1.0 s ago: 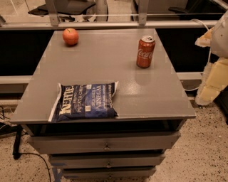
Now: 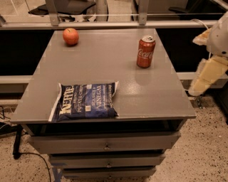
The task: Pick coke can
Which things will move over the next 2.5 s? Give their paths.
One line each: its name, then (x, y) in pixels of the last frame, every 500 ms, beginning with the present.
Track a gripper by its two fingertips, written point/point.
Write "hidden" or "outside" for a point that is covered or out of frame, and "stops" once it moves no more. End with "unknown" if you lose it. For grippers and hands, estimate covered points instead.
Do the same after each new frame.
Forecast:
white gripper with yellow fingers: (192, 93)/(193, 41) (182, 80)/(190, 34) (177, 71)/(190, 30) (167, 67)/(182, 32) (152, 64)/(167, 35) (140, 63)/(154, 39)

